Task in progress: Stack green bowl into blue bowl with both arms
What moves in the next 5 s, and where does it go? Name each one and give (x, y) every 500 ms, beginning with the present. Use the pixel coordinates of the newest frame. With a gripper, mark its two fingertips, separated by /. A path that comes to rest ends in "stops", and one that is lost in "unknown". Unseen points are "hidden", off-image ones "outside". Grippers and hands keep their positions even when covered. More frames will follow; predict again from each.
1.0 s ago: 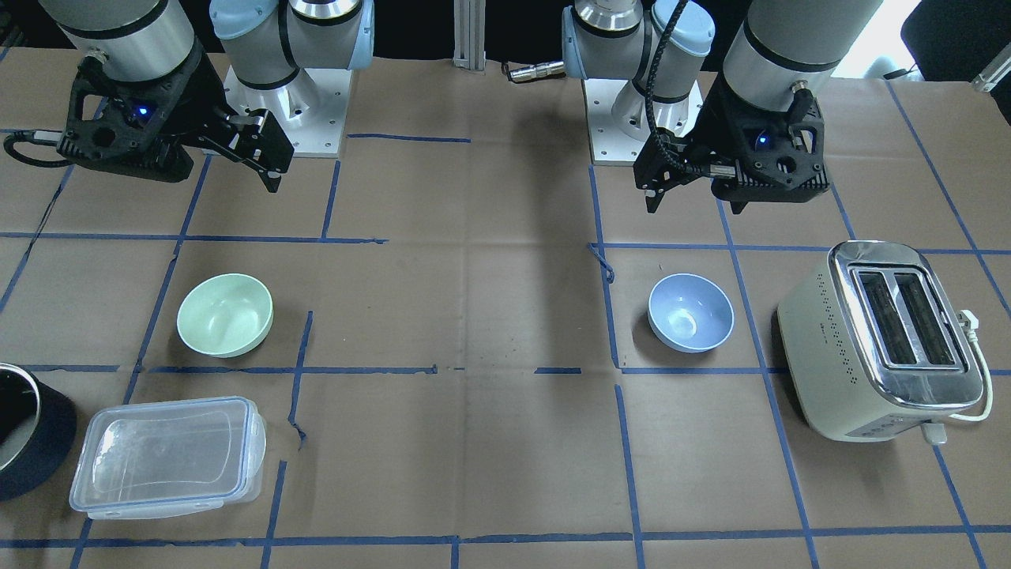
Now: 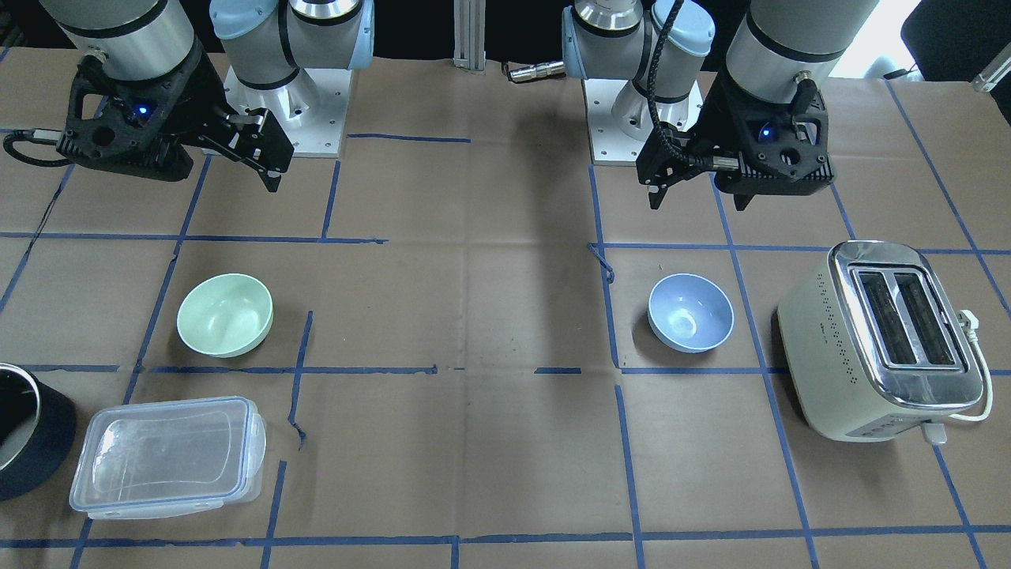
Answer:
green bowl: (224, 315) (224, 315) (224, 315) (224, 315) (224, 315) (224, 315) (220, 315) (208, 315) (189, 299) (164, 262) (173, 253)
blue bowl: (690, 313) (690, 313) (690, 313) (690, 313) (690, 313) (690, 313) (681, 319) (657, 332) (602, 344) (506, 351) (486, 358)
robot's left gripper: (733, 206)/(655, 204) (731, 215)/(656, 208) (707, 251)/(640, 244) (700, 275)/(641, 271) (685, 291)/(630, 287) (674, 304)/(623, 301) (658, 310)/(638, 309) (634, 326)/(632, 326) (538, 337)/(535, 337) (458, 341)/(455, 340) (436, 343)/(431, 342)
robot's right gripper: (274, 185)/(193, 172) (234, 187)/(151, 180) (151, 193)/(71, 192) (139, 237)/(68, 235) (180, 290)/(118, 283) (209, 304)/(153, 297) (205, 305)/(167, 300) (176, 308)/(173, 308) (139, 296)/(135, 296) (116, 251)/(112, 251) (130, 240)/(126, 240)

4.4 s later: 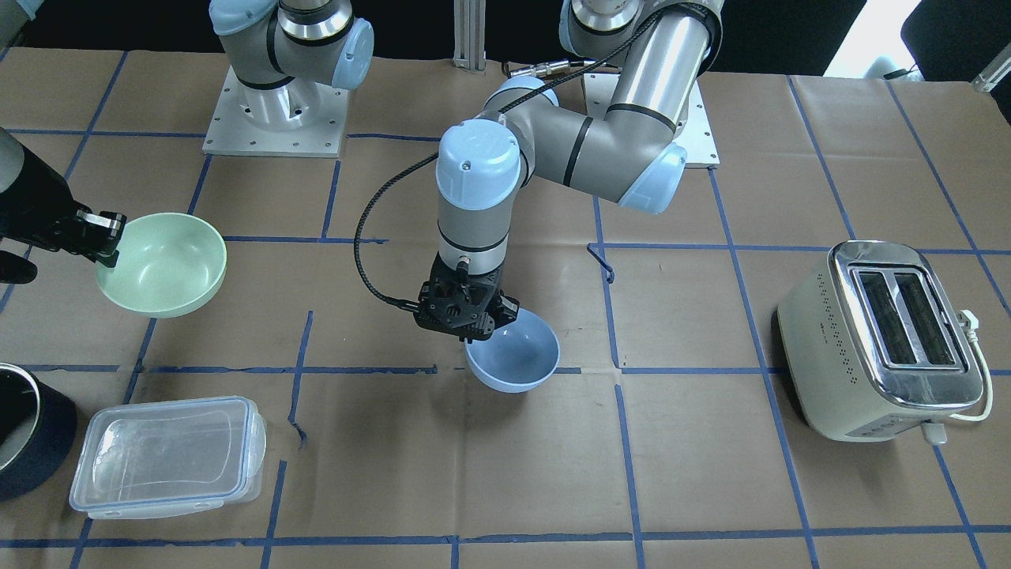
green bowl: (161, 264) (171, 256) (181, 247) (221, 253) (285, 272) (350, 290) (402, 312) (451, 335) (465, 349) (461, 358) (460, 362)
blue bowl: (512, 349) (491, 356) (470, 364) (461, 367) stops
robot's left gripper: (472, 338)/(469, 338) (438, 343)/(435, 343) (448, 340)/(420, 332) (506, 306)/(443, 293) (633, 237)/(562, 227) (690, 205)/(616, 198) stops
robot's right gripper: (116, 262)/(112, 262) (127, 240)/(123, 240) (136, 240)/(132, 240) (142, 243)/(138, 243) (198, 256)/(194, 256) (347, 287)/(343, 287) (421, 294)/(417, 294) (424, 332)/(421, 331) (424, 342)/(421, 342) (427, 345)/(416, 343) (414, 325)/(354, 313)

